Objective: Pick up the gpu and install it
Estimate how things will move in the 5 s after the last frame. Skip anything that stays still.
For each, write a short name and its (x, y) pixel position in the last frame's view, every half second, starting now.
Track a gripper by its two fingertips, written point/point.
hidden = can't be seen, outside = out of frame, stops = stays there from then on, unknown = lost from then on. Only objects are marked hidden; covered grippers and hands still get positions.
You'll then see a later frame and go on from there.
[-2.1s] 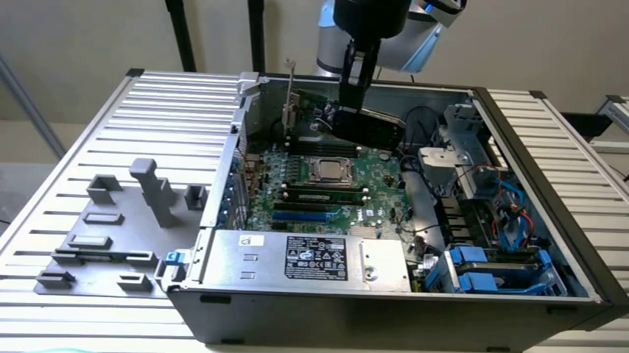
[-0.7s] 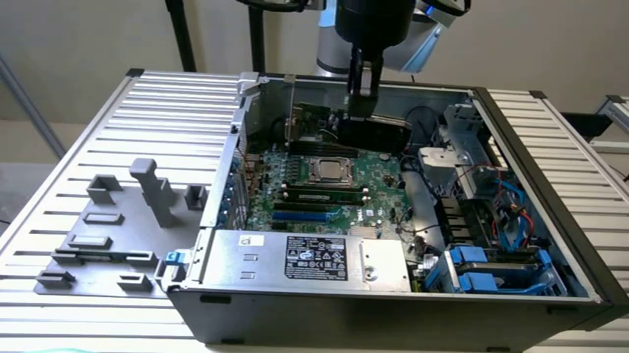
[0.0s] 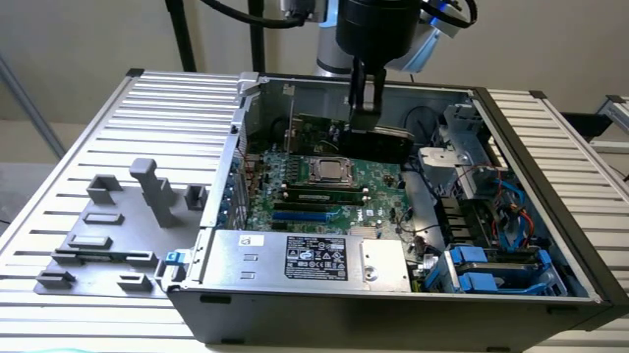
black graphics card: (351, 138) (348, 143) (333, 149) (318, 154) (313, 158) (312, 159) (311, 163) (310, 166) (308, 171) (307, 175) (305, 179)
gripper: (356, 133)/(356, 142) (354, 139)/(354, 148) (338, 144)/(338, 152) (322, 148)/(321, 157) (319, 152)/(318, 161) (318, 152)/(318, 161) (317, 155)/(317, 164) (314, 160)/(314, 169) (313, 164)/(313, 173) (313, 169)/(313, 178) (312, 173)/(312, 182)

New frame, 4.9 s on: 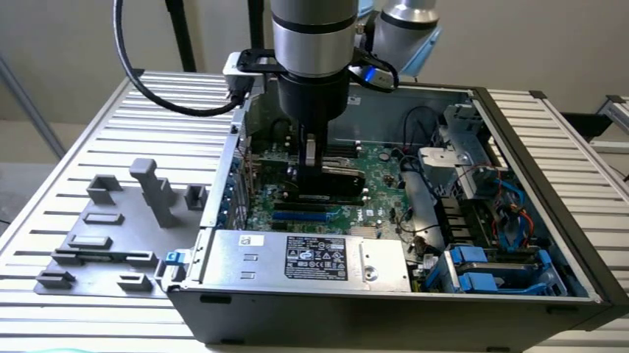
black graphics card: (306, 178) (304, 183) (304, 186) (302, 189) (301, 191) (301, 194) (299, 196) (298, 197) stops
gripper: (312, 173)/(312, 182) (311, 177)/(311, 186) (310, 181)/(310, 190) (310, 184)/(309, 193) (309, 186)/(308, 195) (308, 189)/(308, 198) (306, 191)/(306, 200) (305, 193)/(305, 201) stops

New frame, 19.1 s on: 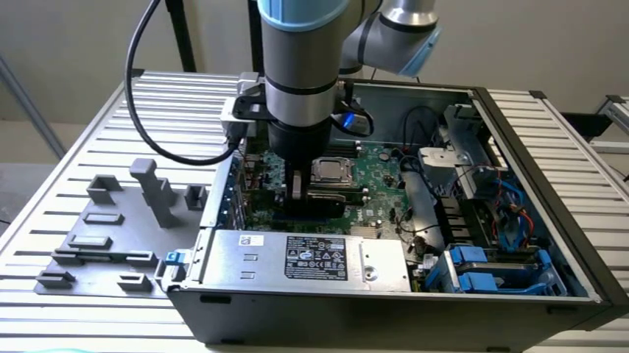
gripper: (297, 199)/(297, 207) (297, 198)/(296, 207) (297, 191)/(296, 207) (297, 182)/(296, 198) (297, 181)/(297, 190) (297, 183)/(297, 183) (296, 186)/(296, 186) (296, 189)/(296, 190) stops

